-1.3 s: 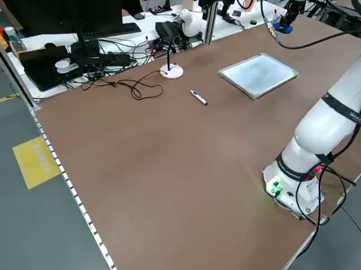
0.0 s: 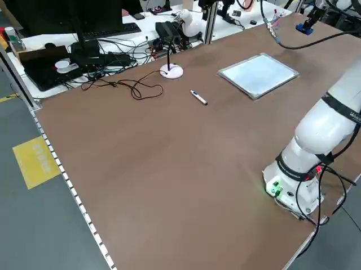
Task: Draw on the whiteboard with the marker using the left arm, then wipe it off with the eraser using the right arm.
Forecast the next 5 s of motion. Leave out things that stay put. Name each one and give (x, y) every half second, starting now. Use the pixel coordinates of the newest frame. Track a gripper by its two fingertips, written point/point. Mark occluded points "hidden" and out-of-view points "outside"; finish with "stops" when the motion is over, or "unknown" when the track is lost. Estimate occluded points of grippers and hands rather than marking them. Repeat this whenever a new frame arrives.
blue eraser: (304, 29) (303, 35) (302, 41) (301, 46) stops
right gripper: (303, 29)/(307, 27) (302, 35)/(306, 33) (300, 41)/(304, 39) (299, 45)/(304, 43) (298, 45)/(305, 42) (297, 45)/(307, 40) outside outside outside outside outside

